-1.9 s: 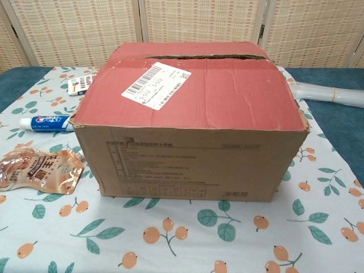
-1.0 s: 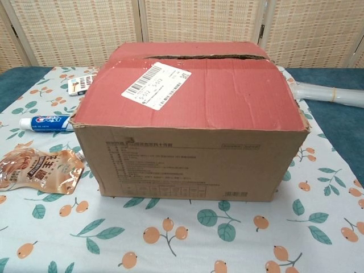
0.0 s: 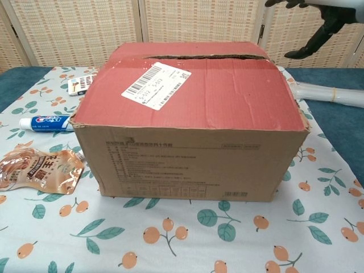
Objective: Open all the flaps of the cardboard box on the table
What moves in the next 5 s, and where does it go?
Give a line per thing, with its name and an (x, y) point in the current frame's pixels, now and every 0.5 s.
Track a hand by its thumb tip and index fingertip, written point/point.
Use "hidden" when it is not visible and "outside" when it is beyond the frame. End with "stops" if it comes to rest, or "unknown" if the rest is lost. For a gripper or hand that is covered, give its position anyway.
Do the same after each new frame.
right robot hand: (286, 55)/(267, 5) (264, 62)/(245, 14) (245, 45)/(235, 2) outside outside outside (282, 0)/(262, 0) (272, 0)/(251, 0) (254, 24)/(235, 21) (258, 24)/(232, 22) (276, 4)/(249, 4)

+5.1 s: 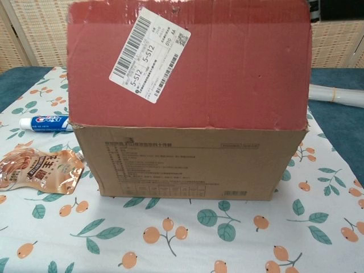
cardboard box with red flaps: (189, 119) (188, 123) (188, 127) (188, 127) (188, 127) (188, 127) (188, 127) (188, 127) (188, 127) (188, 128) (191, 130)
right robot hand: (280, 0)/(253, 0) outside (322, 84)/(290, 56) (260, 50)/(254, 34) (184, 56)/(198, 47) (156, 71)/(178, 61) (151, 84)/(174, 75) (157, 90)/(179, 80) (169, 86)/(190, 76) (198, 55)/(217, 48) (290, 0)/(308, 1)

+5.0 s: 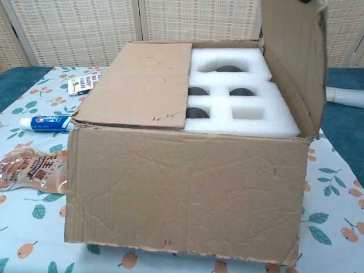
left robot hand: outside outside outside (12, 72)/(45, 49) (83, 44)/(108, 63) (148, 44)/(163, 77) (201, 50)/(206, 84) (208, 58)/(206, 89) (203, 59)/(197, 88) (198, 60)/(195, 88) (194, 55)/(193, 80)

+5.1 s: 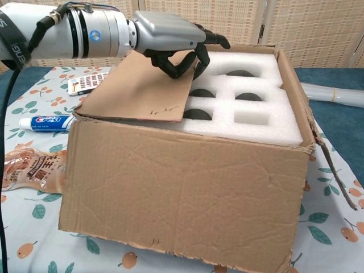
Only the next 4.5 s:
left robot hand: (193, 53)/(193, 79) (189, 38)/(187, 66) (168, 17)/(170, 45) (146, 1)/(152, 22) outside outside outside outside outside outside

